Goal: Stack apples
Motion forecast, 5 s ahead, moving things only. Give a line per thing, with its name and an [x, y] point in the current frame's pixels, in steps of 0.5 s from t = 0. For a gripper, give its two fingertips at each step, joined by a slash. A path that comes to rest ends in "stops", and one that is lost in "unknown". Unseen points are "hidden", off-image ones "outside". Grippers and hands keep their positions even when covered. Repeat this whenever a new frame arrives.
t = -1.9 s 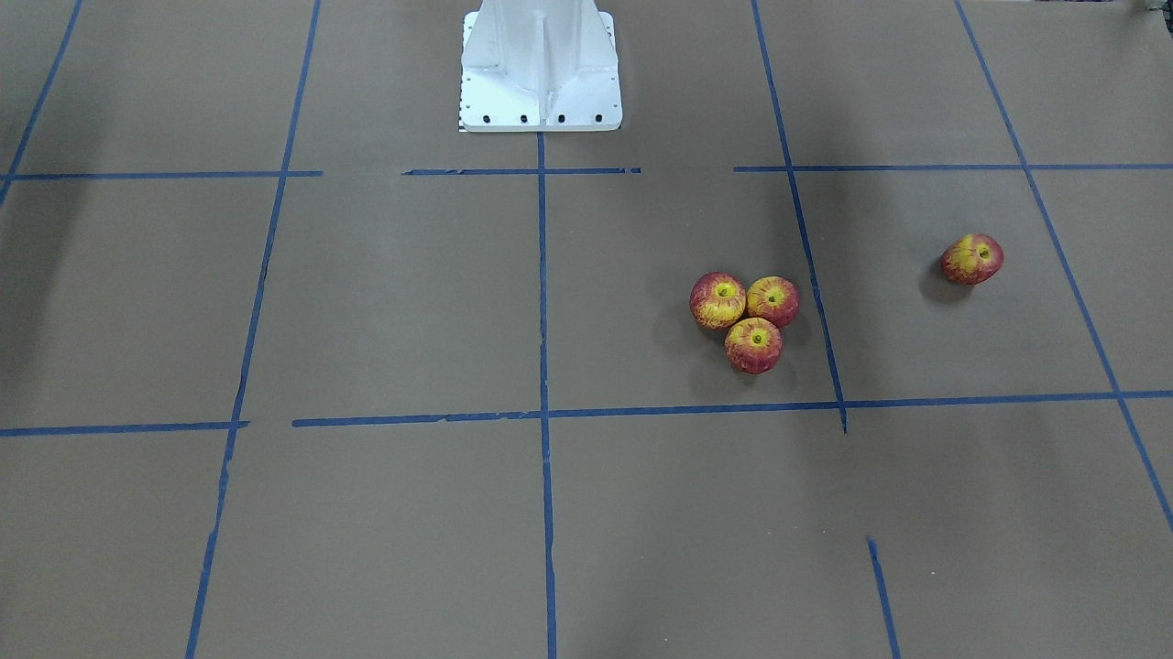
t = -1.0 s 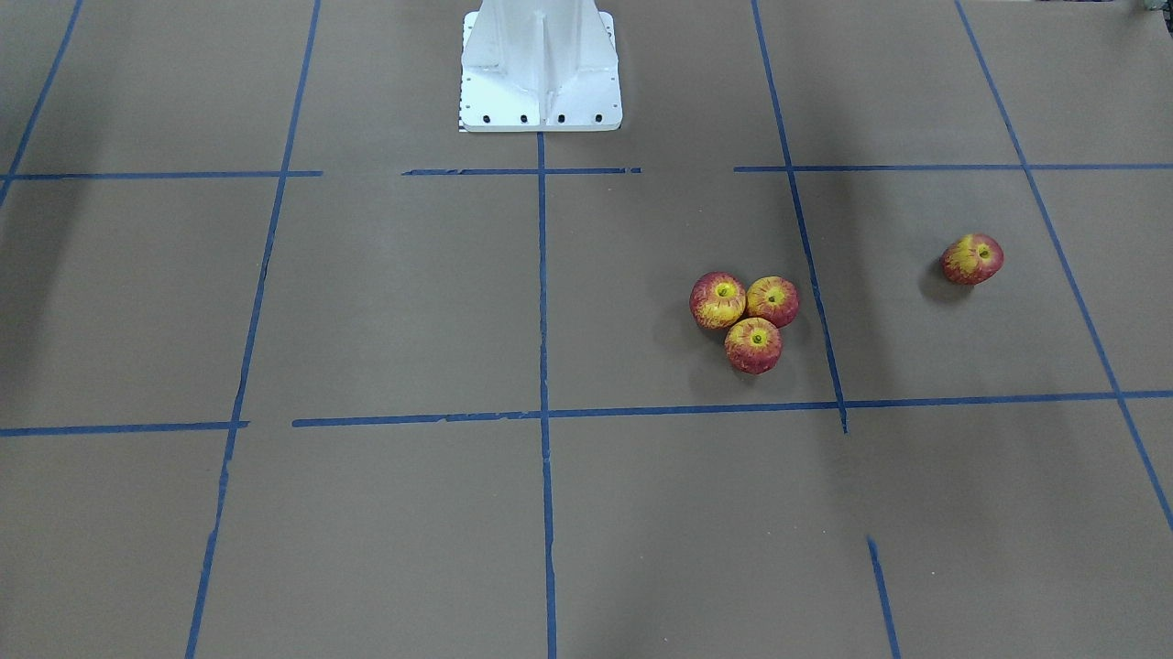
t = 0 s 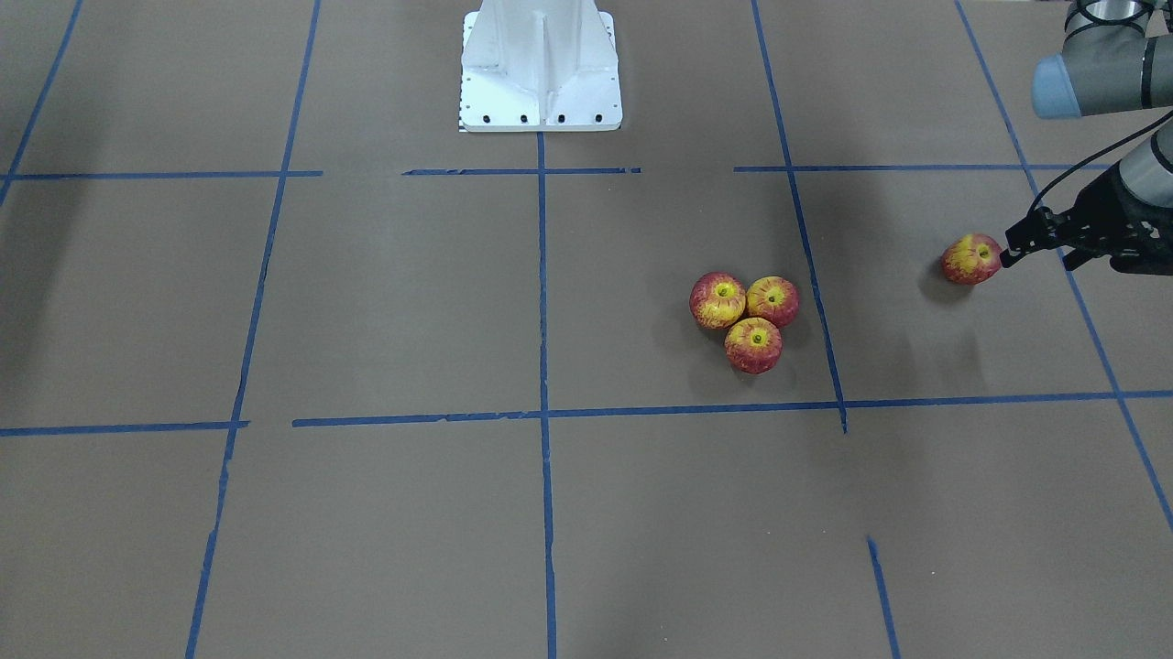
red and yellow apple: [971, 260] [971, 260] [971, 260] [967, 259] [961, 257] [897, 266] [839, 274] [810, 276] [783, 279] [773, 286] [769, 285]
robot's left gripper: [1062, 266]/[1003, 263] [1019, 261]/[963, 260] [1005, 259]/[950, 258] [998, 258]/[946, 257] [984, 259]/[942, 257] [928, 263]/[884, 262] [814, 269]/[766, 271] [794, 277]/[747, 280] [794, 285]/[746, 289] [783, 290]/[735, 294] [777, 287]/[729, 290]

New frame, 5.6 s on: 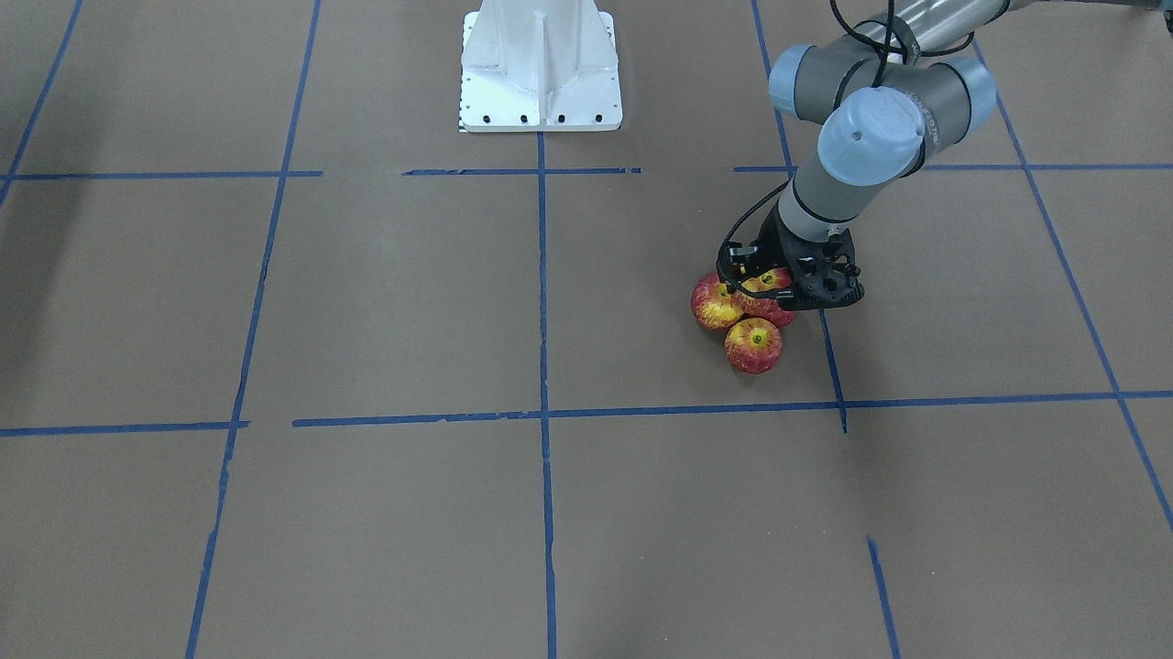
robot's left gripper: [778, 286]/[730, 289] [777, 286]/[730, 289] [788, 286]/[726, 290] [798, 279]/[736, 283] [838, 254]/[771, 260] [937, 238]/[866, 242] [1148, 213]/[1068, 207] outside outside stops

